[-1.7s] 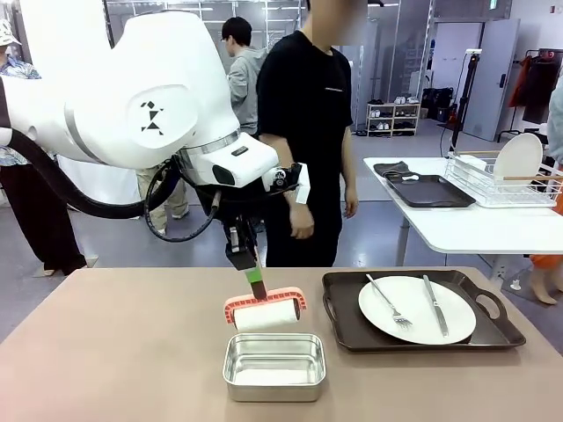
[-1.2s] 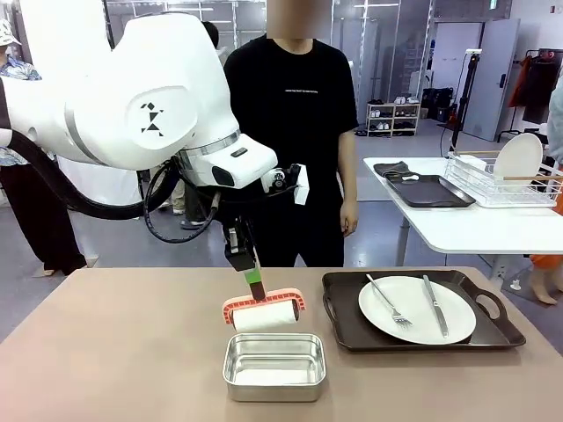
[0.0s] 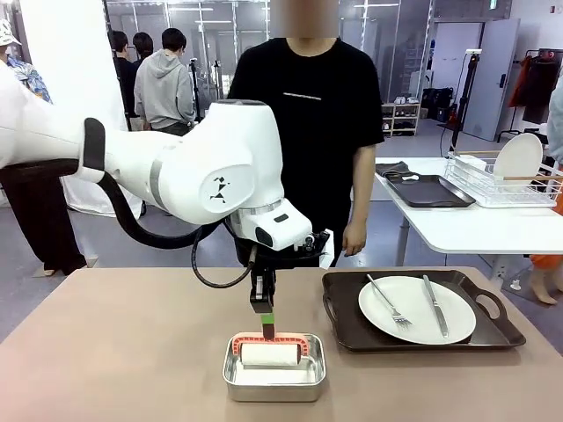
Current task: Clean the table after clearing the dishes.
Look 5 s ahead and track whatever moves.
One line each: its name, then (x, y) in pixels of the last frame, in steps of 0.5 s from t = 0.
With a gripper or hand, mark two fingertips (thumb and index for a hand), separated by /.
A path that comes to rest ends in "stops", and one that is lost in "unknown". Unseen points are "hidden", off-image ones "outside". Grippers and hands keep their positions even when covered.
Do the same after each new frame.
hand on the left: outside (217, 253)/(213, 262) (204, 259)/(199, 267) (221, 257)/(216, 266) (225, 256)/(221, 265) stops
hand on the right: (344, 248)/(346, 256) (308, 251)/(310, 258) outside (312, 249)/(314, 258) (317, 249)/(319, 258) (316, 252)/(317, 260) (314, 254)/(316, 263) stops
robot's left gripper: (270, 320)/(271, 312) (276, 322)/(277, 315) (280, 326)/(281, 318) (279, 327)/(279, 320) (277, 334)/(279, 315) (275, 333)/(278, 304) (272, 321)/(275, 290) (273, 322)/(275, 291) (273, 320)/(275, 290) (216, 233)/(213, 225) (99, 195)/(98, 218)

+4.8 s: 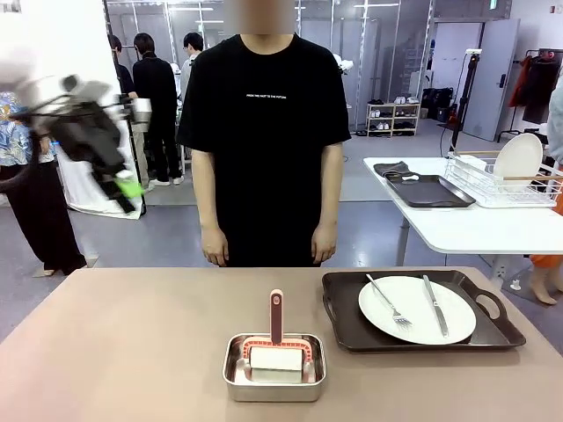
dark tray with handles: (421, 310) (421, 310) (421, 310) (421, 310) (421, 310) (421, 310) (404, 298) (373, 276) (355, 240) (387, 193) (412, 183)
white plate: (417, 309) (417, 309) (417, 309) (417, 309) (417, 309) (417, 309) (403, 297) (373, 273) (357, 237) (388, 190) (413, 178)
metal fork: (390, 303) (390, 303) (390, 303) (390, 303) (390, 303) (390, 303) (378, 292) (352, 272) (341, 238) (381, 189) (407, 179)
metal table knife: (435, 305) (435, 305) (435, 305) (435, 305) (435, 305) (435, 305) (421, 292) (388, 268) (364, 232) (388, 186) (411, 176)
hand on the left: (227, 258)/(223, 266) (224, 256)/(221, 265) (222, 255)/(219, 264) (227, 253)/(223, 263) (264, 250)/(262, 258) (314, 266)/(311, 281) (317, 272)/(312, 285) (296, 261)/(292, 272) (291, 235)/(294, 246) (354, 202)/(351, 208) (406, 192)/(398, 197)
hand on the right: (312, 255)/(316, 264) (310, 256)/(313, 264) (309, 257)/(311, 266) (313, 260)/(316, 267) (380, 249)/(391, 254) (442, 270)/(457, 271) (430, 266)/(445, 265) (392, 246)/(402, 245) (355, 212)/(363, 210) (359, 177)/(364, 178) (376, 166)/(379, 168)
robot's left gripper: (145, 201)/(142, 213) (34, 212)/(35, 244) outside outside stops
robot's right gripper: outside outside outside outside outside outside outside outside outside outside (520, 218)/(502, 188)

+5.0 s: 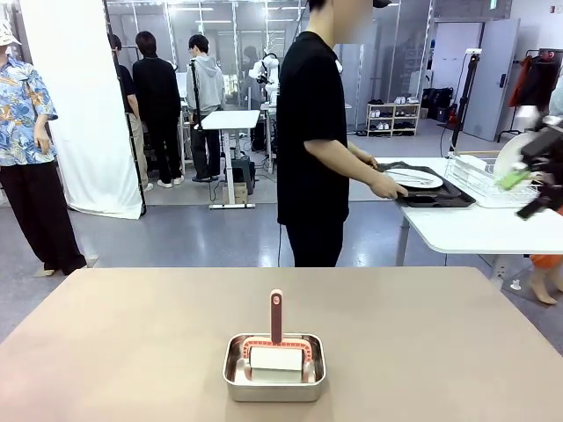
dark tray with handles: (412, 183) (424, 187) stops
white plate: (413, 178) (424, 185) (426, 186) hidden (426, 186) (426, 186) (426, 186) (426, 186) (426, 186) hidden hidden
metal fork: (407, 179) hidden hidden hidden hidden hidden (421, 187) (421, 187) hidden hidden hidden
metal table knife: (411, 176) hidden hidden hidden hidden hidden (425, 183) (425, 183) hidden hidden hidden
hand on the left: (406, 192)/(398, 197) (413, 194)/(408, 202) (388, 199)/(383, 206) (376, 218)/(369, 226) (381, 221)/(372, 230) (385, 232)/(373, 240) (387, 237)/(374, 247) (410, 178)/(405, 186) outside outside outside
robot's right gripper: (520, 218)/(502, 188) (429, 231)/(409, 230) (394, 267)/(383, 283) (396, 262)/(384, 278) (354, 267)/(354, 293) (296, 278)/(301, 308) (282, 276)/(288, 303) (280, 280)/(283, 309) (280, 291)/(280, 322) (279, 298)/(278, 329) (281, 309)/(280, 330)

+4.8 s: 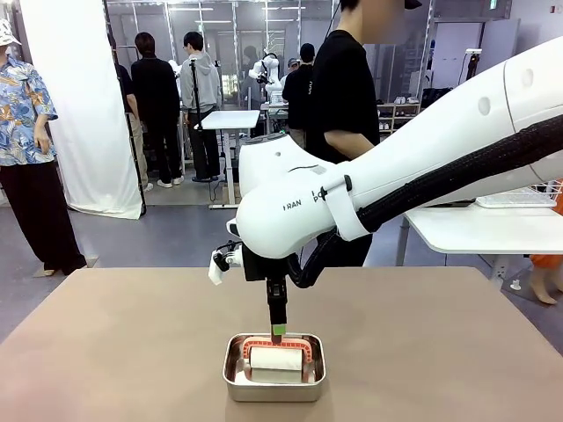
pink lint roller: (277, 345) (277, 345) (277, 344) (277, 337) (280, 309) (284, 281) (284, 282) (320, 270) (351, 278) (354, 290) (352, 290)
dark gray cloth: hidden (406, 130) hidden hidden hidden hidden (399, 152) (400, 140) (405, 144) (412, 149) (415, 150)
hand on the left: outside (401, 134)/(408, 141) (398, 134)/(406, 142) (396, 134)/(404, 143) outside outside (407, 150)/(407, 158) (396, 142)/(400, 151) (406, 144)/(411, 159) (423, 148)/(422, 163) (428, 152)/(424, 164)
hand on the right: outside outside outside (391, 129)/(397, 132) outside outside outside (388, 122)/(391, 128) (403, 148)/(408, 154) (417, 179)/(424, 181) (420, 187)/(427, 186)
robot's right gripper: (279, 304)/(279, 332) (282, 312)/(282, 324) (281, 316)/(281, 325) (282, 318)/(281, 320) (288, 275)/(287, 282) (294, 258)/(291, 265) (293, 256)/(291, 263) (335, 238)/(330, 240) (382, 263)/(375, 259) (376, 279)/(369, 274) (376, 281)/(369, 275)

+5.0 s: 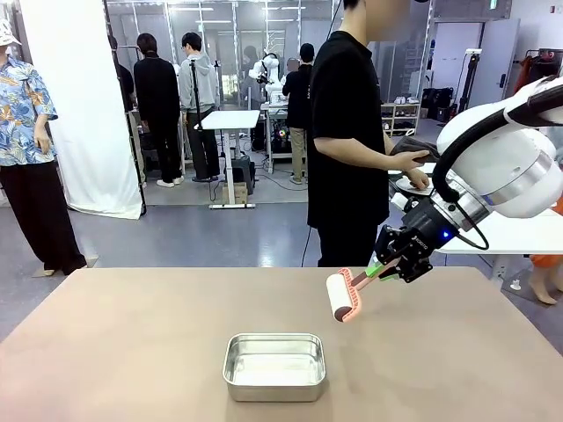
pink lint roller: (352, 290) (352, 307) (354, 314) (357, 319) (359, 321) (374, 320) (402, 319) (425, 318) (437, 316) (450, 315) (463, 314)
metal fork: (421, 186) (416, 141) (432, 132) (441, 130) (425, 129) (417, 128) (411, 129) (416, 132) (429, 141) (441, 149) (454, 157)
dark gray cloth: (415, 150) (426, 152) (435, 135) (464, 135) (421, 138) (406, 142) (402, 142) (402, 145) (406, 151) (409, 156) (412, 162)
hand on the left: (428, 152)/(424, 164) (439, 154)/(440, 163) (438, 134)/(442, 143) (465, 132)/(471, 145) (427, 130)/(433, 141) (418, 129)/(423, 138) (413, 131)/(419, 139) (413, 135)/(418, 145) (416, 142)/(418, 155) (419, 149)/(418, 164) (422, 156)/(419, 174)
hand on the right: (420, 187)/(427, 186) (409, 144)/(412, 149) outside outside outside (400, 127)/(408, 129) (405, 125)/(414, 128) (409, 128)/(418, 132) (404, 141)/(412, 146) (400, 154)/(407, 159) (395, 167)/(401, 173)
robot's right gripper: (376, 281)/(369, 275) (376, 298)/(369, 291) (377, 305)/(371, 299) (381, 314)/(375, 308) (384, 317)/(377, 311) (399, 316)/(392, 310) (424, 313)/(417, 309) (467, 306)/(458, 303) (480, 302)/(471, 301) (480, 302)/(471, 301) (482, 297)/(472, 296)

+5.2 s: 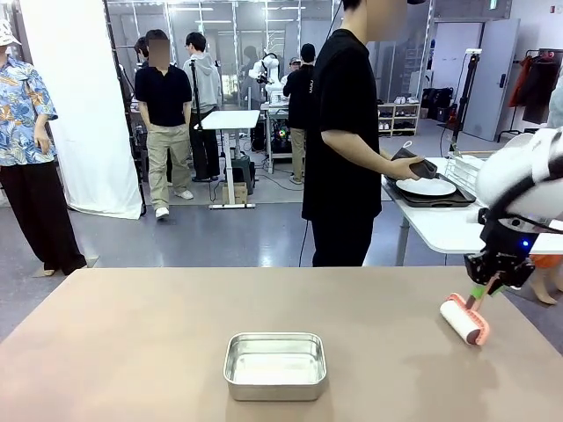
pink lint roller: (468, 313) (475, 312) (478, 311) (479, 311) (486, 301) (491, 285) (486, 272) (486, 271) (486, 271) (481, 267) (454, 250)
white plate: (426, 186) (428, 184) (427, 175) (425, 167) (424, 160) (423, 160) (430, 153) (447, 138) (496, 103) (513, 130) hidden
dark gray cloth: (413, 164) (413, 164) (415, 161) (427, 165) (423, 164) (424, 154) (420, 160) (424, 167) (423, 183) (413, 185) (408, 185)
hand on the left: (423, 158)/(419, 178) (423, 156)/(419, 176) (420, 154)/(424, 169) (430, 159)/(440, 169) (426, 158)/(436, 167) (429, 147)/(439, 155) (424, 152)/(432, 160) (426, 158)/(433, 166) (425, 181)/(422, 188) (412, 186)/(408, 193) (407, 186)/(405, 193)
hand on the right: (393, 172)/(398, 178) (397, 170)/(401, 176) (396, 162)/(398, 169) (397, 151)/(398, 158) (398, 143)/(399, 148) (398, 145)/(398, 152) (409, 135)/(406, 141) (424, 125)/(420, 129) (470, 102)/(468, 96) (497, 115)/(501, 107) outside
robot's right gripper: (486, 296)/(477, 295) (493, 296)/(483, 295) (493, 296)/(483, 295) (494, 291)/(484, 291) (499, 281)/(489, 282) (503, 266)/(493, 268) (498, 250)/(489, 252) (498, 252)/(489, 254) (498, 252)/(489, 254) (498, 252)/(489, 254) (466, 229)/(459, 234)

